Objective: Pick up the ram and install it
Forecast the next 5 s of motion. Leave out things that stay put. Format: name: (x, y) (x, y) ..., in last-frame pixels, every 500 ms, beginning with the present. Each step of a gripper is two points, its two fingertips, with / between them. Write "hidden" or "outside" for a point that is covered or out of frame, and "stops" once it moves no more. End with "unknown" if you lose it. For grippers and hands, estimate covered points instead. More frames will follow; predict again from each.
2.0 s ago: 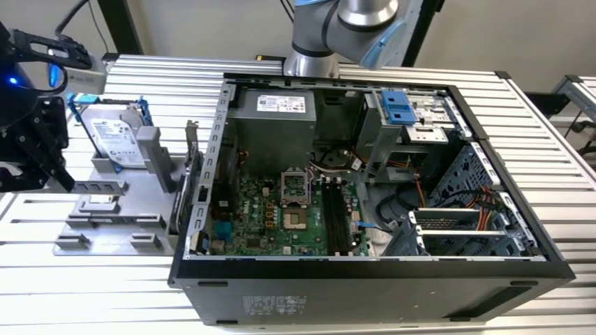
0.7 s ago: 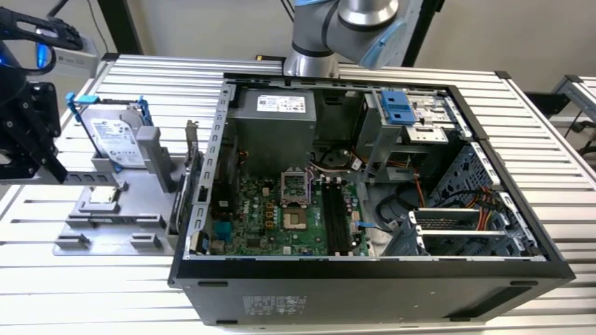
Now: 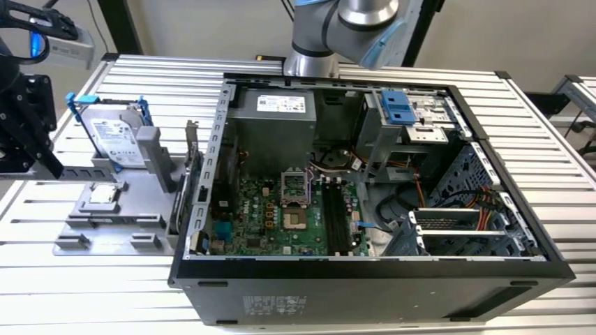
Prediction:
RAM stick: (56, 173) (53, 169) (49, 164) (46, 160) (42, 156) (39, 152) (36, 148) (34, 145) (33, 144) (38, 143) (48, 143)
gripper: (53, 171)/(53, 171) (50, 167)/(50, 167) (47, 163)/(47, 163) (43, 159)/(43, 159) (40, 154)/(40, 154) (36, 150)/(36, 150) (33, 146)/(33, 146) (30, 142)/(30, 142) (29, 141)/(29, 141) (35, 141)/(35, 141) (46, 141)/(46, 141)

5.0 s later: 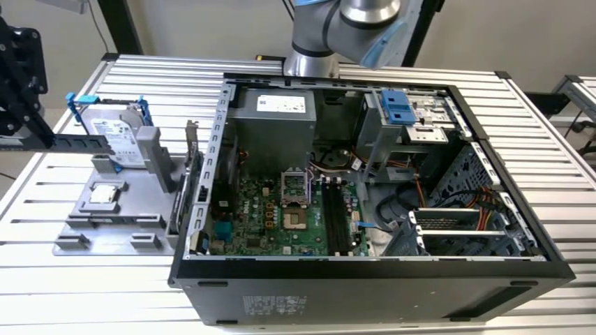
RAM stick: (48, 143) (58, 143) (68, 143) (78, 143) (89, 143) (99, 144) (108, 144) (118, 144) (128, 144) (138, 144) (147, 144)
gripper: (46, 141)/(46, 141) (58, 141)/(58, 141) (70, 141)/(70, 141) (81, 142)/(81, 142) (92, 142)/(92, 142) (103, 142)/(103, 142) (112, 142)/(112, 142) (122, 142)/(122, 142) (132, 143)/(132, 143) (141, 143)/(141, 143) (151, 143)/(151, 143)

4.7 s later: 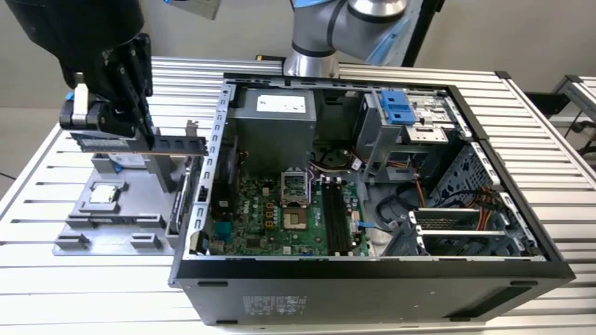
RAM stick: (142, 144) (151, 144) (160, 145) (169, 145) (178, 145) (188, 145) (198, 145) (208, 145) (216, 145) (223, 145) (231, 145)
gripper: (145, 143)/(145, 143) (155, 143)/(155, 143) (165, 143)/(165, 143) (175, 144)/(175, 144) (184, 144)/(184, 144) (194, 144)/(194, 144) (203, 144)/(203, 144) (212, 144)/(212, 144) (220, 144)/(220, 144) (228, 145)/(228, 145) (235, 145)/(235, 145)

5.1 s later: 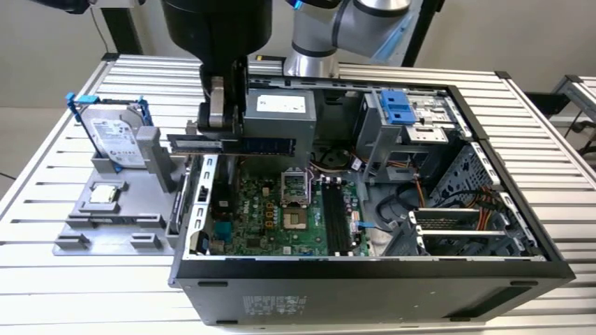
RAM stick: (233, 145) (240, 145) (246, 145) (252, 145) (259, 145) (265, 145) (271, 145) (277, 145) (283, 145) (288, 145) (295, 145)
gripper: (237, 145)/(237, 145) (244, 145)/(244, 145) (251, 145)/(251, 145) (258, 145)/(258, 145) (264, 145)/(264, 145) (269, 145)/(269, 145) (275, 146)/(275, 146) (281, 146)/(281, 146) (286, 146)/(286, 146) (292, 146)/(292, 146) (300, 146)/(300, 146)

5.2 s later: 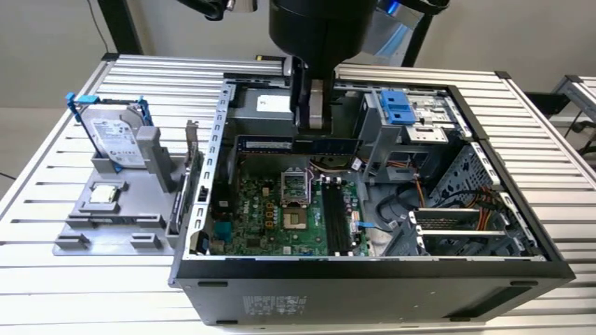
RAM stick: (298, 145) (307, 145) (318, 146) (330, 146) (337, 146) (345, 146) (352, 146) (361, 146) (368, 146) (373, 146) (378, 146)
gripper: (303, 146)/(303, 146) (311, 146)/(311, 146) (319, 146)/(319, 146) (331, 147)/(331, 147) (339, 147)/(339, 147) (346, 147)/(346, 147) (354, 147)/(354, 147) (361, 147)/(361, 147) (369, 147)/(369, 147) (375, 147)/(375, 147) (380, 147)/(380, 147)

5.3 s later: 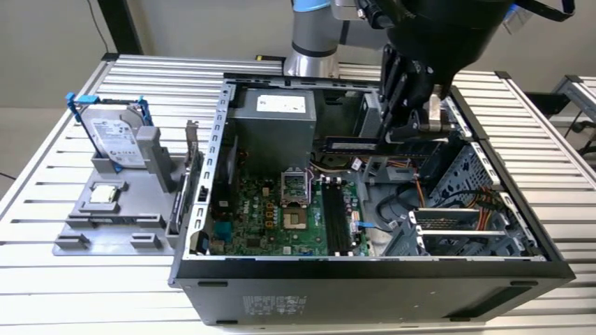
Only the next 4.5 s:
RAM stick: (381, 146) (382, 146) (383, 146) (384, 145) (383, 141) (381, 136) (379, 131) (378, 128) (376, 125) (374, 121)
gripper: (383, 147)/(383, 147) (385, 148)/(385, 148) (385, 148)/(385, 148) (385, 147)/(385, 147) (383, 142)/(383, 142) (381, 136)/(381, 136) (379, 133)/(379, 133) (378, 130)/(378, 130) (377, 126)/(377, 126) (375, 122)/(375, 122)

